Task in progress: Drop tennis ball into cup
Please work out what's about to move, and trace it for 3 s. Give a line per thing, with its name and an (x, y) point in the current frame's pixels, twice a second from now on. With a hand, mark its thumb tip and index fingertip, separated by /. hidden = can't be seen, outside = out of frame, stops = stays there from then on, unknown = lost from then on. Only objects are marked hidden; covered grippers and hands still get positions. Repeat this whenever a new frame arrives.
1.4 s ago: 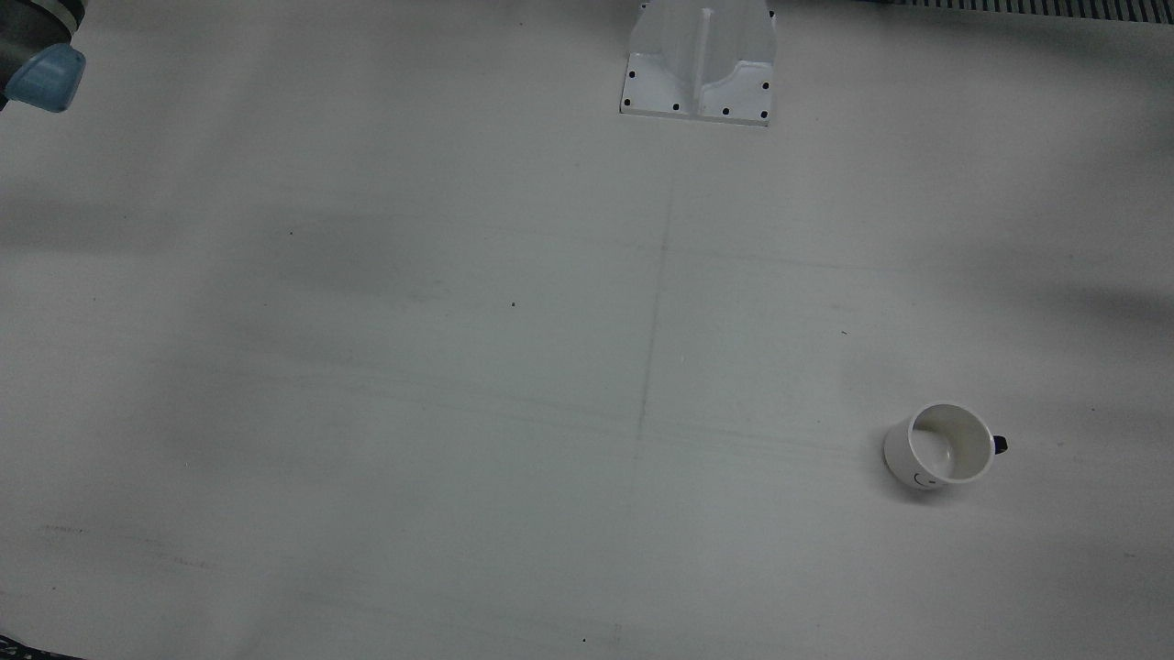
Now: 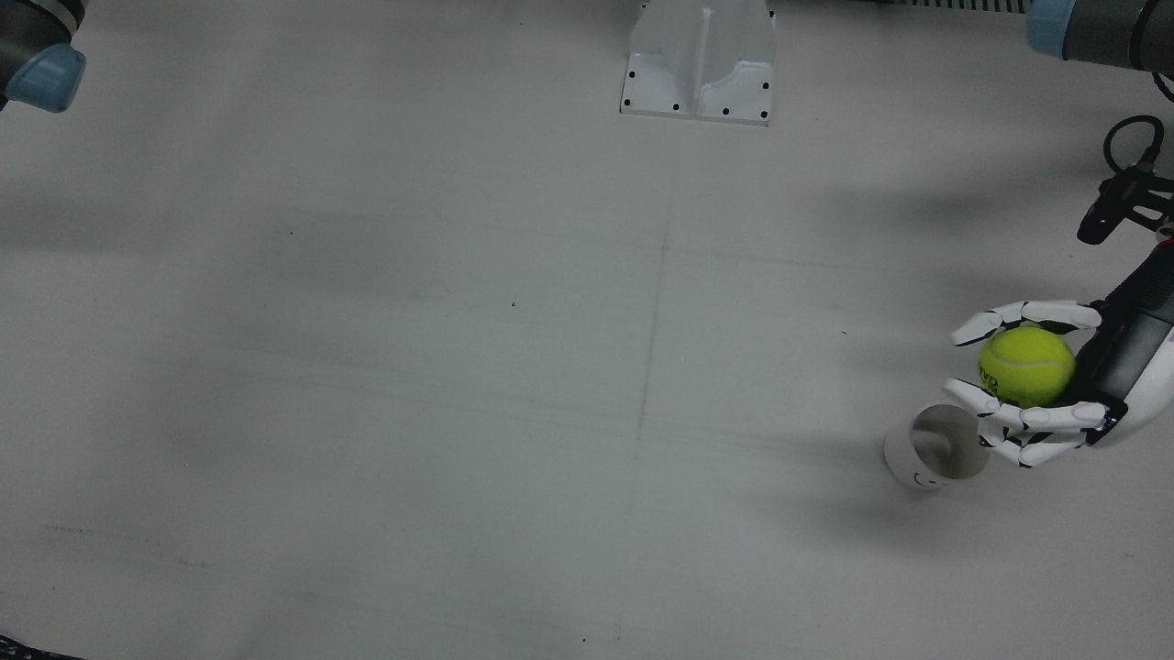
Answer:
yellow tennis ball: (1025, 368) (1032, 370) (1039, 372) (1046, 374) (946, 453) stops
five-fingered robot hand: (954, 339)/(948, 385) (961, 342)/(961, 412) (969, 344)/(974, 440) (976, 346)/(987, 467) (983, 361)/(1003, 486) outside outside

